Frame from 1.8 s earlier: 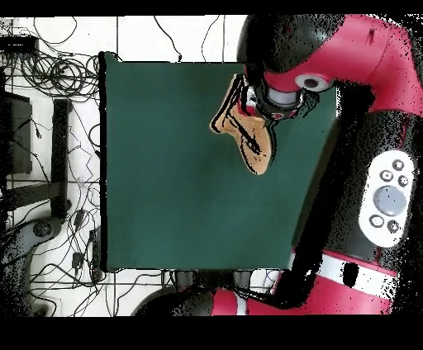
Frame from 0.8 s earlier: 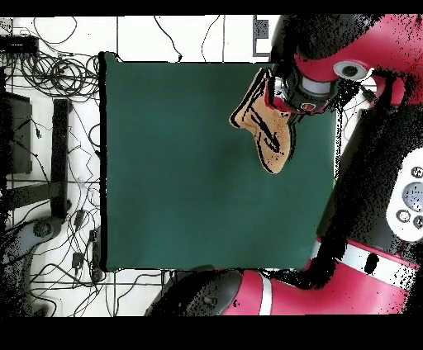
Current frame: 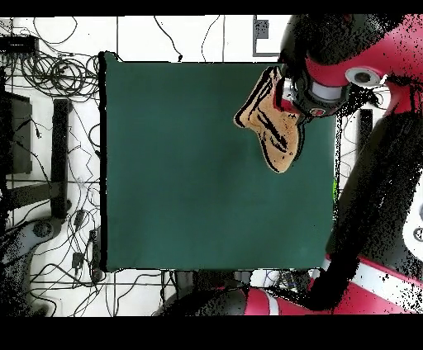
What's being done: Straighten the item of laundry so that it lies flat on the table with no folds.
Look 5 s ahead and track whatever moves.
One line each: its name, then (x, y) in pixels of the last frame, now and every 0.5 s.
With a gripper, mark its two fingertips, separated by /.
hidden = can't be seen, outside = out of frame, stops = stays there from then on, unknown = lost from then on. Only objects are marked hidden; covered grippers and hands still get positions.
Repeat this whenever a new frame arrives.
tan towel: (273, 118) (273, 113) (271, 115) (269, 118) (267, 121) (263, 127) (260, 136) (259, 143) (262, 149) (264, 155) (260, 159)
gripper: (293, 120)/(293, 120) (295, 115)/(295, 115) (294, 118)/(294, 118) (293, 123)/(293, 123) (289, 128)/(289, 128) (283, 134)/(283, 134) (275, 140)/(275, 140) (266, 151)/(266, 151) (266, 165)/(266, 165) (263, 175)/(263, 175) (253, 179)/(253, 179)

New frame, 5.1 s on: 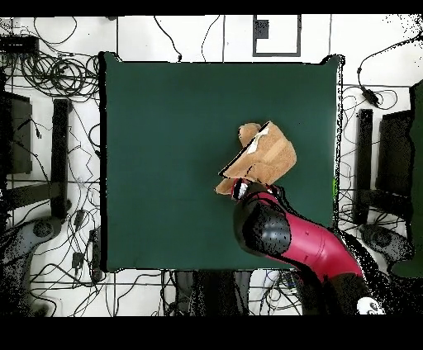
tan towel: (260, 159) (251, 163) (237, 171) (229, 175) (223, 177) (221, 178) (213, 178) (208, 179) stops
gripper: (253, 179)/(253, 179) (238, 187)/(238, 187) (220, 197)/(220, 197) (201, 195)/(201, 195) (198, 192)/(198, 192) (196, 192)/(196, 192) (183, 189)/(183, 189) (174, 195)/(174, 195) (172, 198)/(172, 198) (174, 197)/(174, 197) (176, 199)/(176, 199)

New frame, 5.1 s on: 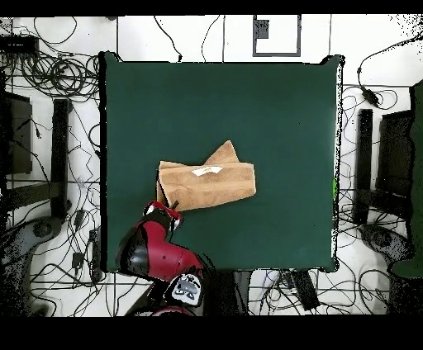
gripper: (174, 200)/(174, 200) (167, 201)/(167, 201) (171, 196)/(171, 196) (169, 192)/(169, 192) (171, 191)/(171, 191) (170, 191)/(170, 191) (164, 187)/(176, 194) (165, 187)/(177, 194) (167, 186)/(179, 193) (170, 176)/(182, 184) (184, 138)/(200, 148)

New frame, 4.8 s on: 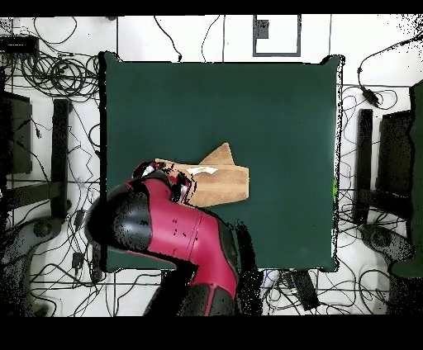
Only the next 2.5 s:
gripper: (170, 163)/(184, 172) (213, 108)/(229, 120) (239, 66)/(257, 80) (218, 47)/(240, 62) (209, 53)/(230, 67) (201, 66)/(221, 78)

